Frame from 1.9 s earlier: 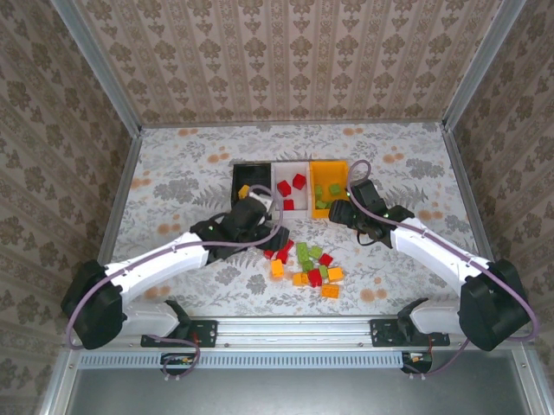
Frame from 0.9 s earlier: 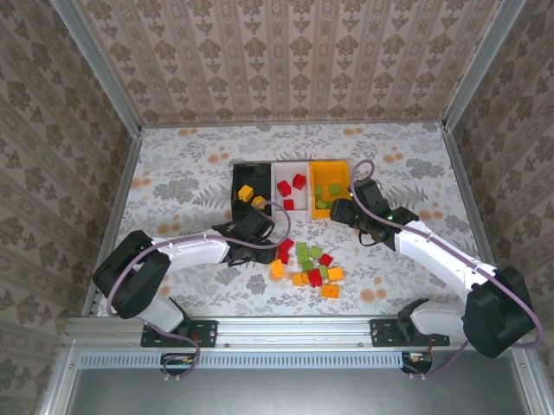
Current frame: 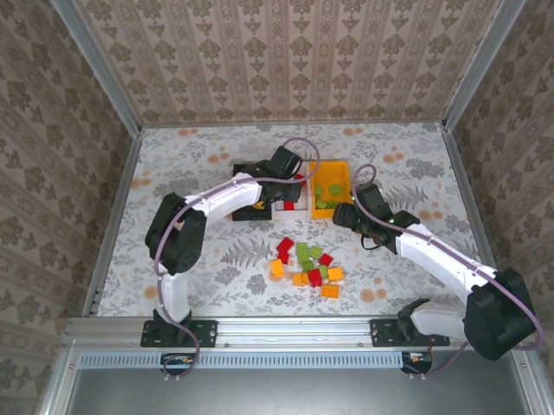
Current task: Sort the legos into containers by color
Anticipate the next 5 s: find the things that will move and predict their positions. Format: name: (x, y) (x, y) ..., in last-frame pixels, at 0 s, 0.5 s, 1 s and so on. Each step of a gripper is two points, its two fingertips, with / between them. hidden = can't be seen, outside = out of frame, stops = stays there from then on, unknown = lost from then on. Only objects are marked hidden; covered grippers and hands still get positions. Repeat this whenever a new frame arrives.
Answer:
robot's left gripper: (288, 190)/(295, 192) (278, 184)/(303, 189) (236, 223)/(266, 227) (221, 235)/(251, 235) (218, 235)/(248, 234) (216, 235)/(246, 234) (214, 236)/(244, 234) (214, 237)/(244, 235) (216, 238)/(245, 237) (224, 243)/(252, 244) (257, 265)/(285, 277)
robot's right gripper: (340, 213)/(362, 219) (333, 220)/(354, 224) (288, 244)/(307, 239) (279, 255)/(292, 250) (275, 255)/(289, 250) (273, 238)/(293, 233) (285, 244)/(302, 239) (290, 242)/(300, 239) (280, 209)/(289, 207) (282, 188)/(295, 187) (284, 188)/(306, 187)

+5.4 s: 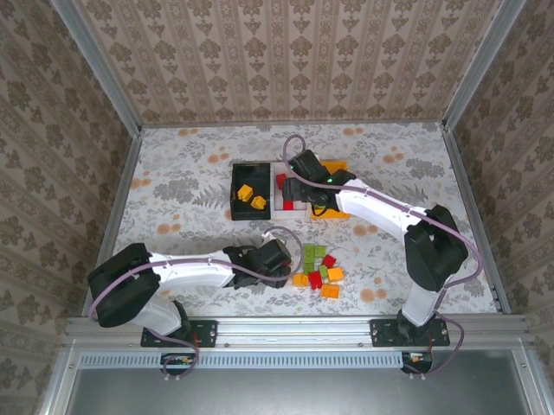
small red brick: (285, 261) (285, 261) (285, 261) (285, 261) (285, 261) hidden hidden hidden hidden (295, 183) (295, 183)
robot's left gripper: (260, 262)/(282, 272) (266, 262)/(275, 265) (252, 230)/(261, 232) (242, 188)/(254, 187) (234, 181)/(265, 180) (207, 230)/(237, 225) (200, 238)/(229, 231) (209, 243)/(238, 238) (234, 246)/(263, 249) (292, 265)/(312, 285) (300, 267)/(316, 285)
robot's right gripper: (290, 189)/(313, 188) (292, 187)/(316, 186) (302, 190)/(325, 190) (311, 203)/(334, 204) (284, 233)/(306, 227) (277, 263)/(289, 257) (277, 240)/(283, 237) (287, 185)/(297, 184) (294, 191)/(316, 190) (313, 210)/(336, 210) (317, 204)/(341, 204)

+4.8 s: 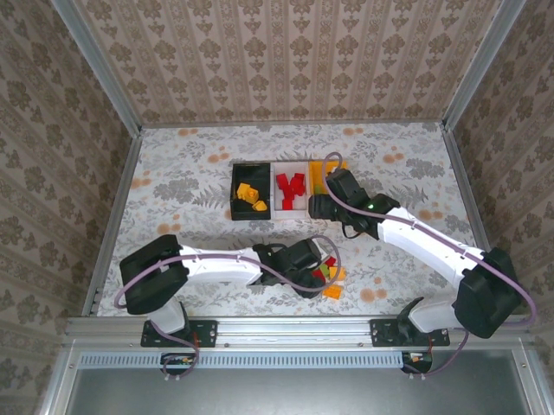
rounded orange brick: hidden (301, 277) (302, 278) hidden (296, 276) (292, 274) (292, 271) hidden hidden (248, 241) hidden
robot's left gripper: (300, 267)/(317, 285) (291, 261)/(310, 283) (290, 270)/(308, 291) (291, 270)/(302, 283) (285, 265)/(294, 273) (277, 251)/(299, 270) (282, 266)/(297, 283) (284, 267)/(291, 276) (259, 228)/(271, 234) (233, 198)/(253, 201) (227, 231)/(257, 234)
robot's right gripper: (316, 204)/(340, 204) (319, 202)/(343, 203) (324, 203)/(349, 204) (329, 199)/(354, 201) (331, 198)/(355, 201) (332, 199)/(356, 203) (332, 199)/(357, 203) (334, 199)/(358, 202) (335, 199)/(359, 203) (336, 202)/(360, 206) (335, 205)/(358, 208)

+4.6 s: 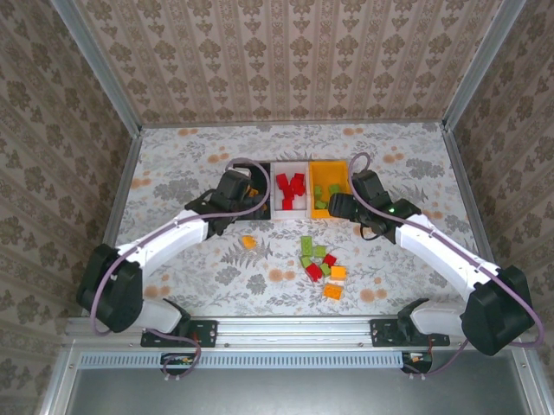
rounded orange brick: (248, 241) hidden hidden hidden hidden (261, 195) stops
square green brick: (320, 251) (320, 251) (320, 251) (320, 251) (320, 251) (320, 251) hidden hidden hidden hidden (325, 197)
robot's left gripper: (232, 198)/(257, 201) (228, 239)/(256, 241) (239, 241)/(250, 241) (242, 235)/(253, 235) (244, 192)/(254, 192) (242, 175)/(273, 178) (247, 212)/(277, 218) (238, 226)/(268, 230) (235, 231)/(264, 234) (233, 234)/(263, 236) (230, 235)/(259, 236)
robot's right gripper: (336, 203)/(360, 207) (335, 205)/(358, 208) (335, 204)/(359, 208) (335, 204)/(359, 208) (335, 204)/(359, 208) (333, 227)/(356, 230) (320, 257)/(342, 254) (322, 253)/(340, 251) (325, 244)/(334, 243) (322, 197)/(331, 198) (319, 184)/(338, 186)

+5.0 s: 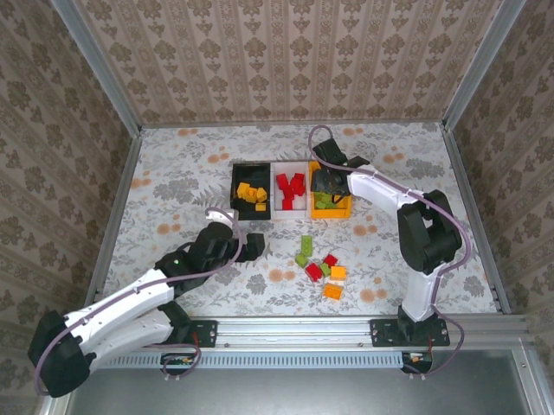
small green brick: (301, 259) hidden hidden hidden hidden hidden hidden (339, 194) stops
long green brick: (306, 246) hidden hidden hidden hidden (306, 245) (306, 245) (306, 245) (305, 244) (309, 223) (324, 192)
robot's left gripper: (230, 235)/(259, 236) (218, 238)/(247, 237) (214, 241)/(243, 238) (214, 242)/(242, 239) (223, 246)/(251, 243) (227, 247)/(255, 245) (226, 246)/(254, 244) (225, 245)/(253, 243) (225, 245)/(252, 243) (225, 246)/(252, 244) (240, 240)/(268, 244)
robot's right gripper: (319, 184)/(338, 186) (295, 244)/(311, 237) (297, 261)/(308, 254) (299, 261)/(306, 257) (317, 211)/(323, 210) (321, 187)/(337, 187) (304, 218)/(327, 216) (297, 241)/(319, 239) (299, 240)/(308, 239) (301, 207)/(309, 206) (323, 178)/(335, 179)

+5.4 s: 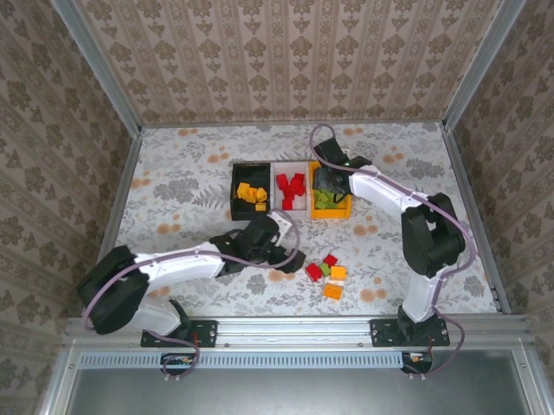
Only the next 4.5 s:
red brick: (313, 271) (313, 271) (315, 272) (314, 271) hidden hidden (299, 204) stops
robot's left gripper: (277, 241)/(301, 256) (308, 259)/(322, 281) (310, 268)/(317, 283) (298, 252)/(305, 262) (282, 182)/(293, 186) (277, 183)/(301, 188) (260, 184)/(290, 189) (230, 216)/(260, 218) (224, 219)/(255, 220) (218, 221)/(249, 222)
robot's right gripper: (322, 181)/(344, 184) (329, 187)/(351, 191) (332, 180)/(355, 185) (336, 184)/(359, 189) (339, 195)/(362, 201) (328, 221)/(351, 223) (316, 258)/(330, 254) (312, 272)/(322, 267) (309, 278)/(324, 270) (309, 272)/(315, 269)

